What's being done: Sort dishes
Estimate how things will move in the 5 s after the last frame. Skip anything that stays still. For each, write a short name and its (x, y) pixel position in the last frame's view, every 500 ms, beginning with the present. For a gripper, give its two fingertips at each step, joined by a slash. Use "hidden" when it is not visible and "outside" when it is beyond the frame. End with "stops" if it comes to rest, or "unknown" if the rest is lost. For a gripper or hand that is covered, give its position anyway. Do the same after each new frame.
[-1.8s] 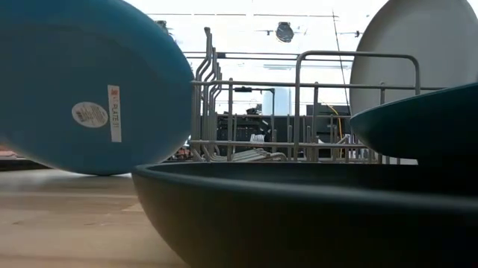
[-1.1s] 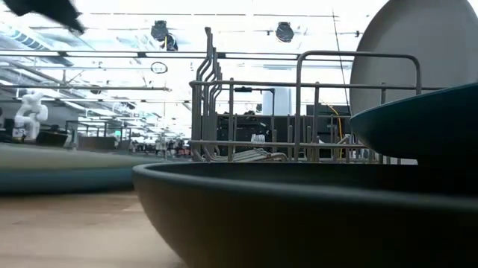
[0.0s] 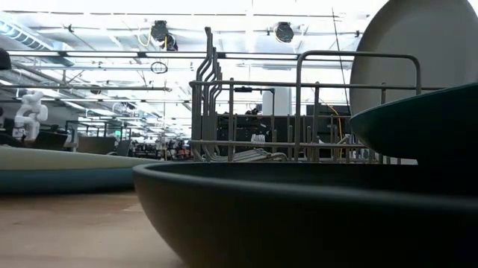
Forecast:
blue plate: (71, 177) (75, 175) (67, 158) (69, 149) (71, 141) (73, 139) (69, 166) (70, 172) (76, 157) (87, 131) (85, 137)
pale green plate: (66, 160) (78, 162) hidden hidden hidden (76, 130) (74, 156) (75, 161) hidden hidden hidden
gray wire dish rack: (347, 115) (347, 115) (347, 115) (348, 115) (348, 115) (349, 115) (349, 115) (349, 115) (353, 115) (360, 115) (363, 115)
robot's left gripper: outside outside outside outside (81, 65)/(80, 55) (24, 115)/outside (6, 153)/outside outside outside (9, 115)/(9, 115) (93, 4)/(93, 3)

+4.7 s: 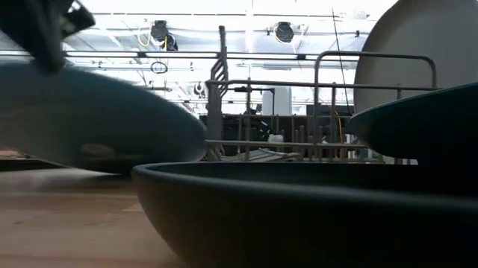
blue plate: (91, 121) (81, 149) (71, 176) (71, 176) (71, 176) (66, 175) stops
pale green plate: hidden hidden (71, 162) (71, 162) (71, 163) (58, 159) (86, 86) (117, 4) (218, 0) (291, 0) (329, 18)
robot's left gripper: (57, 68)/(57, 68) (54, 38)/(54, 38) outside outside outside outside outside outside outside outside outside

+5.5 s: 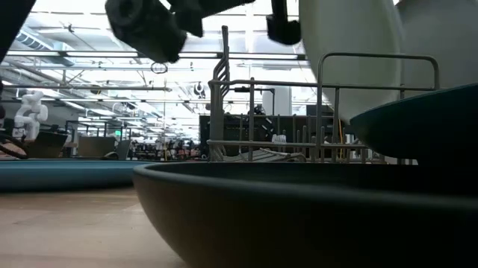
pale green plate: (351, 48) (359, 51) (366, 53) (383, 54) (388, 66) (398, 63) (411, 56) (417, 56) (415, 64) (413, 73) (414, 78)
gray wire dish rack: (365, 116) (365, 117) (365, 117) (367, 118) (369, 118) (375, 118) (384, 119) (388, 120) (387, 121) stops
off-white plate: (429, 76) (428, 77) (427, 77) (430, 77) (432, 77) hidden hidden hidden hidden (442, 82) (441, 82)
robot's left gripper: outside outside outside outside outside (389, 1)/outside outside outside outside outside (441, 12)/outside

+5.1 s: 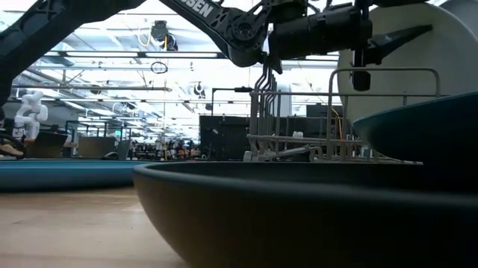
pale green plate: (415, 78) (418, 80) (418, 71) (418, 65) (416, 59) (414, 54) (413, 54) (411, 54) (410, 58) (410, 66) (405, 75)
gray wire dish rack: (382, 121) (384, 119) (375, 111) (370, 105) (372, 107) (374, 112) (372, 115) (369, 118) stops
robot's left gripper: (437, 22)/outside (441, 8)/(442, 5) outside outside outside outside outside outside outside outside outside

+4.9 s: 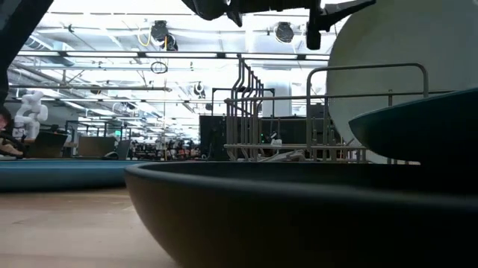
pale green plate: (409, 73) (397, 78) (397, 78) (401, 77) (394, 74) (372, 62) (395, 47) (418, 47) (417, 56) (418, 64) (417, 71)
robot's left gripper: outside (368, 23)/outside (357, 38)/(370, 1) (352, 39)/(362, 12) (364, 10)/(366, 3) outside outside outside outside outside (420, 8)/outside

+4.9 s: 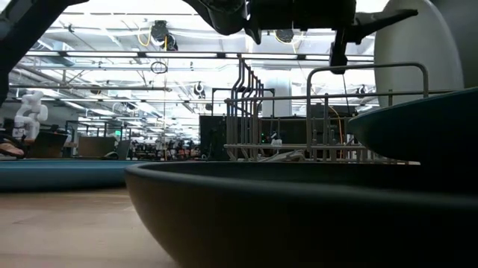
pale green plate: (418, 71) (419, 70) (427, 63) (429, 60) (430, 57) (428, 64) (436, 78) stops
robot's left gripper: (421, 4)/outside outside outside outside outside outside (401, 7)/outside (374, 24)/outside (366, 33)/(378, 0) outside outside

